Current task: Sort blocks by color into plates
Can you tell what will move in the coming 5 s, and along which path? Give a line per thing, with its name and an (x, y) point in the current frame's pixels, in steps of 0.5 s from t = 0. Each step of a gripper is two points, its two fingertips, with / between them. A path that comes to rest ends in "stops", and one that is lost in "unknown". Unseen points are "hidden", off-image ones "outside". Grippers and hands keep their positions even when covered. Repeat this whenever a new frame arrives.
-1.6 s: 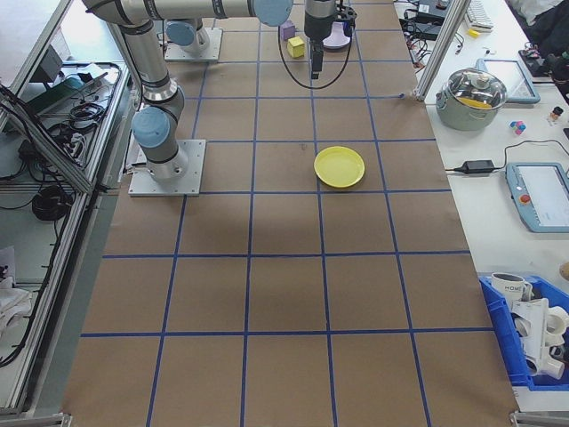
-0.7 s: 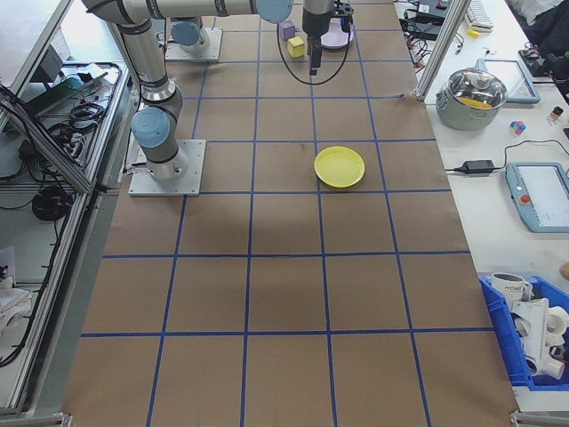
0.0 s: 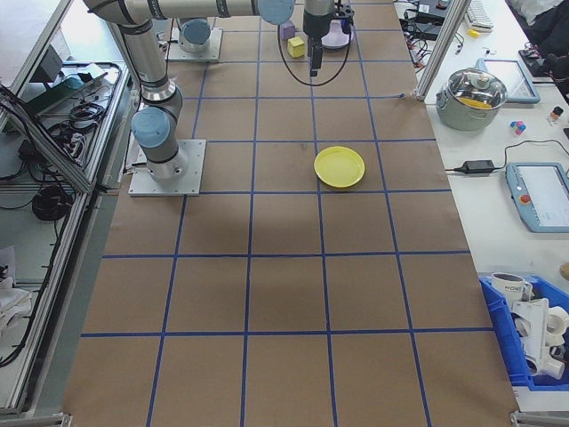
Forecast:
left gripper: outside outside (294, 20)/(293, 13) (294, 23)/(293, 16) (294, 29)/(293, 21) (291, 31)/(290, 24) (290, 32)/(289, 25) (288, 33)/(288, 26) (298, 27)/(298, 20) (310, 21)/(310, 14) (317, 26)/(316, 18)

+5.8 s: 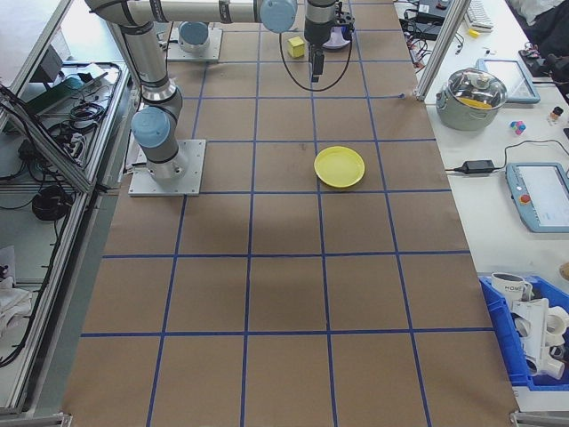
yellow block: (296, 47) (296, 47) (296, 47) (296, 47) (296, 47) (296, 47) (296, 47) (296, 47) (296, 47) (298, 52) (296, 61)
left gripper: (328, 34)/(327, 27) (327, 30)/(326, 22) (326, 26)/(325, 18) (316, 25)/(316, 17) (307, 25)/(307, 17) (302, 34)/(302, 26) (300, 41)/(300, 33) (298, 45)/(298, 37) (297, 50)/(297, 42) (299, 54)/(299, 47) (295, 63)/(296, 55)

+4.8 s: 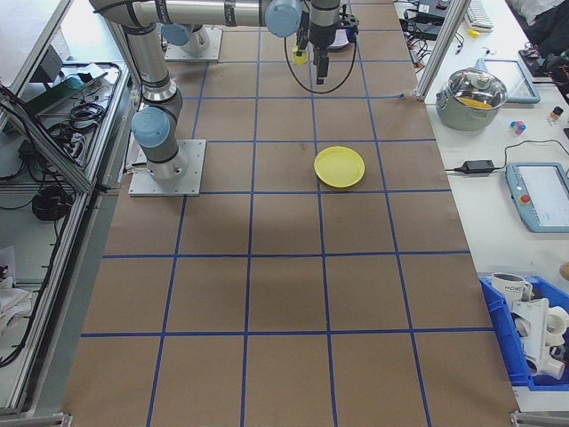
yellow block: (300, 55) (286, 74) (287, 83) (287, 92) (288, 96) (287, 100) (288, 102) stops
left gripper: (300, 57)/(300, 50) (285, 76)/(286, 69) (286, 85)/(287, 77) (286, 94)/(288, 86) (287, 99)/(289, 91) (286, 102)/(288, 94) (289, 104)/(290, 95) (291, 105)/(292, 94) outside outside outside
right gripper: (320, 85)/(324, 77) (320, 85)/(324, 77) (320, 85)/(324, 77) (320, 85)/(324, 77) (321, 85)/(325, 77) (322, 85)/(325, 77) (321, 85)/(325, 77) (319, 87)/(323, 79) (315, 91)/(319, 83) (310, 95)/(314, 88) (305, 96)/(309, 89)

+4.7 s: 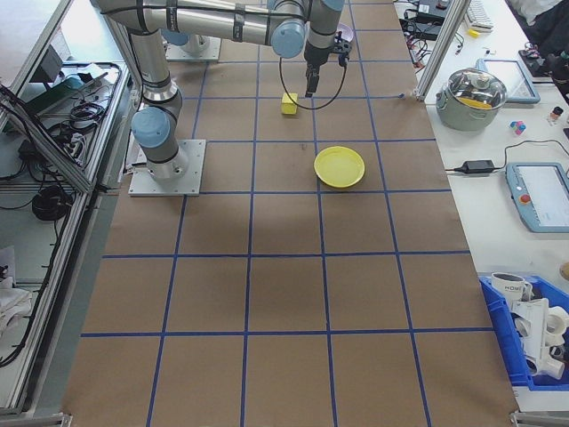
yellow block: (289, 104) (289, 104) (289, 104) (289, 104) (289, 104) (289, 105) (294, 106) (311, 105) (329, 105) (338, 116) (340, 137)
right gripper: (309, 97)/(312, 90) (302, 95)/(306, 88) (299, 101)/(303, 93) (296, 106)/(299, 97) (292, 109)/(296, 100) (289, 110)/(292, 101) (291, 111)/(295, 102) (309, 111)/(313, 102) (326, 111)/(331, 102) (336, 122)/(341, 113) (339, 143)/(344, 134)

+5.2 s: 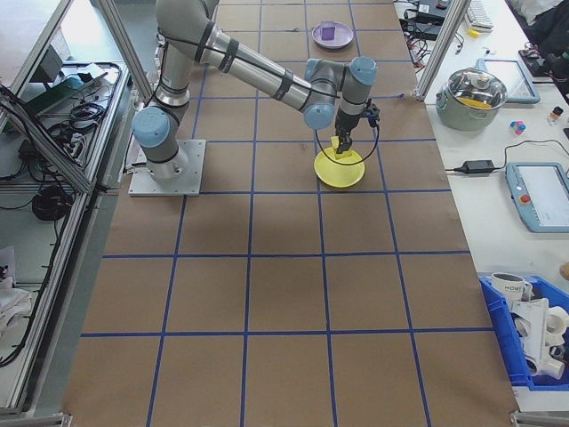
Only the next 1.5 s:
yellow block: (341, 147) (341, 151) (340, 156) (339, 160)
right gripper: (340, 152)/(346, 143) (343, 144)/(348, 135) (345, 136)/(350, 127) (348, 128)/(352, 119)

